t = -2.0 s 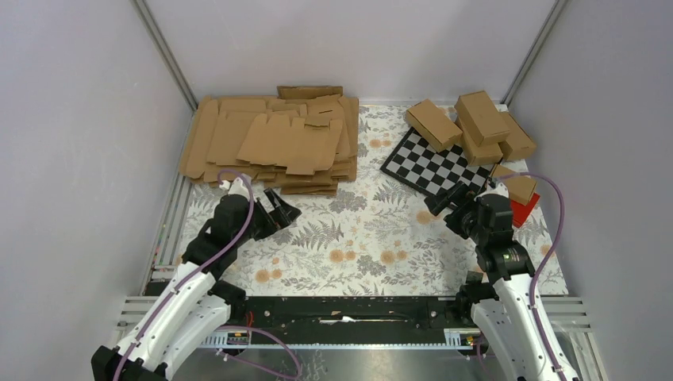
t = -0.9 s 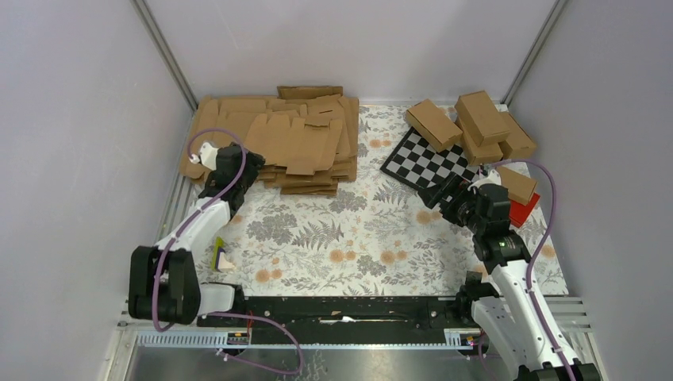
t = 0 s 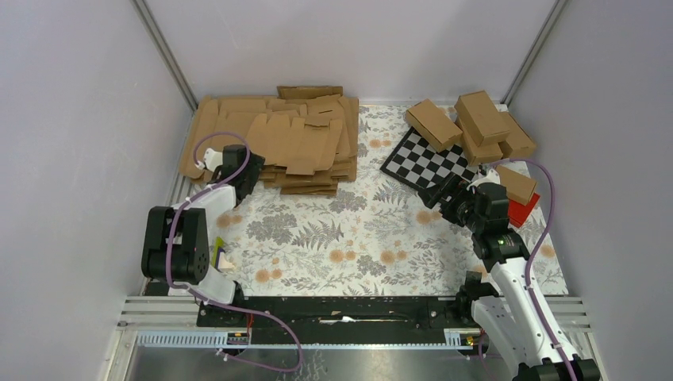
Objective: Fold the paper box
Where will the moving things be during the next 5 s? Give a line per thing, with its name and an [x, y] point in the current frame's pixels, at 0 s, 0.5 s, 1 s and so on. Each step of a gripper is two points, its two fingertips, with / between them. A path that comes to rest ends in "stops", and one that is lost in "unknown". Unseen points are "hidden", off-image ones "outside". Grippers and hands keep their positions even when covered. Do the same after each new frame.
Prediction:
brown cardboard box blank: [292, 142] [294, 142] [290, 136] [291, 141] [313, 180] [338, 220] [354, 228] [352, 223] [350, 216] [350, 217] [353, 221]
robot's left gripper: [253, 178]/[260, 160] [258, 163]/[260, 158] [256, 153]/[256, 153] [259, 130]/[259, 130] [272, 184]/[272, 184] [298, 212]/[298, 212] [311, 210]/[311, 210] [310, 206]/[311, 206] [307, 204]/[308, 204] [307, 207]/[308, 206] [300, 221]/[319, 215]
robot's right gripper: [420, 192]/[441, 204] [420, 192]/[442, 204] [421, 192]/[442, 204] [421, 191]/[441, 203] [417, 190]/[436, 203] [402, 208]/[424, 218] [384, 236]/[410, 235] [383, 240]/[410, 236] [397, 226]/[425, 223] [395, 221]/[410, 218] [395, 219]/[399, 218]

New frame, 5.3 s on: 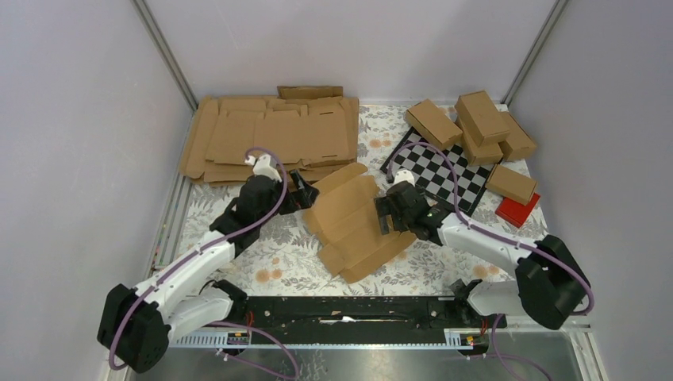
brown cardboard box blank: [354, 223] [354, 223] [354, 223] [367, 216] [358, 218] [349, 221] [349, 222] [349, 224] [349, 212] [352, 208] [355, 215]
robot's left gripper: [293, 196]/[317, 191] [317, 169]/[341, 171] [332, 181]/[345, 182] [339, 187]/[339, 187] [329, 180]/[329, 180] [311, 203]/[311, 203] [311, 207]/[311, 207] [312, 213]/[320, 210] [326, 215]/[326, 215] stops
robot's right gripper: [384, 222]/[412, 215] [396, 215]/[424, 221] [394, 228]/[420, 237] [391, 227]/[416, 234] [384, 205]/[412, 207] [386, 214]/[411, 219] [379, 221]/[401, 227] [387, 226]/[387, 226] [383, 225]/[399, 227] [384, 220]/[407, 223] [374, 224]/[399, 222]

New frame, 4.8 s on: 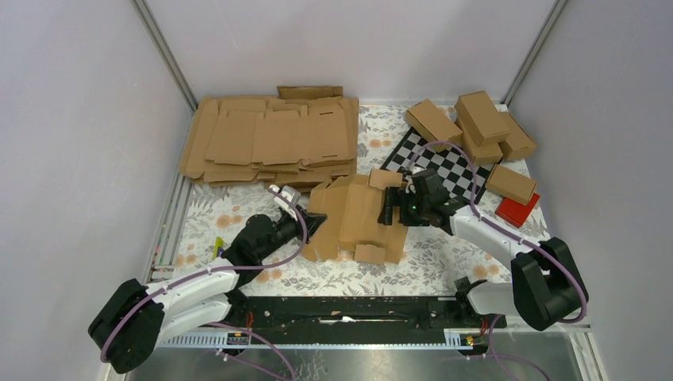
brown cardboard box blank: [356, 217] [353, 213] [350, 212] stops
robot's right gripper: [379, 220]/[404, 221] [382, 236]/[408, 233] [374, 239]/[400, 236] [366, 248]/[389, 241] [366, 251]/[390, 241] [363, 241]/[388, 234] [367, 224]/[388, 228] [371, 234]/[392, 240] [378, 234]/[400, 240] [377, 219]/[392, 223] [371, 228]/[383, 235]

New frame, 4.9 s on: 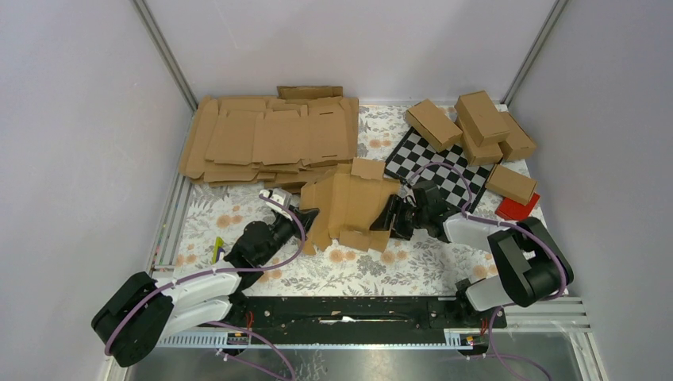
brown cardboard box blank: [349, 206] [350, 206] [348, 204] [347, 202] [347, 202] [348, 202] [346, 198] [346, 196] stops
robot's right gripper: [370, 228]/[383, 234] [373, 232]/[384, 238] [377, 232]/[381, 235] [372, 224]/[379, 231] [373, 228]/[380, 234] [375, 232]/[379, 235] [375, 228]/[375, 228] [374, 224]/[374, 224] [370, 220]/[370, 220] [373, 214]/[373, 214] [381, 212]/[381, 212]

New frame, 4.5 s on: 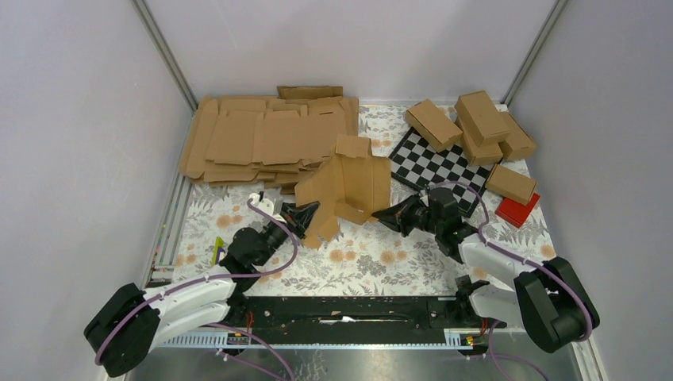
brown cardboard box blank: [345, 189] [347, 191] [350, 193] [354, 199] [360, 204] [363, 207] [366, 209] stops
robot's left gripper: [319, 202]/[319, 202] [310, 203]/[310, 203] [320, 210]/[320, 210] [327, 214]/[327, 214] [335, 219]/[335, 219] stops
robot's right gripper: [373, 214]/[373, 214] [381, 212]/[381, 212] [389, 210]/[389, 210] [385, 218]/[385, 218] [377, 227]/[378, 230] [378, 222]/[386, 230] [389, 219]/[409, 228] [395, 207]/[416, 213] [398, 198]/[420, 200] [397, 201]/[419, 202] [394, 210]/[412, 210]

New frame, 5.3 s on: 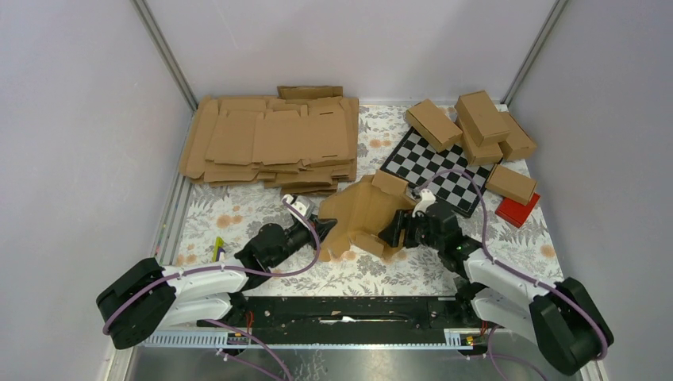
brown cardboard box blank: [365, 215] [361, 211] [362, 213] [361, 208] [359, 203] [360, 207] [354, 204] [357, 208] [362, 214] [358, 217] [356, 219]
robot's right gripper: [379, 233]/[395, 231] [368, 231]/[389, 227] [372, 231]/[395, 228] [386, 229]/[409, 228] [384, 227]/[410, 227] [384, 224]/[410, 219] [384, 221]/[411, 215] [391, 207]/[416, 205] [385, 219]/[405, 214] [371, 237]/[393, 228] [365, 245]/[389, 235]

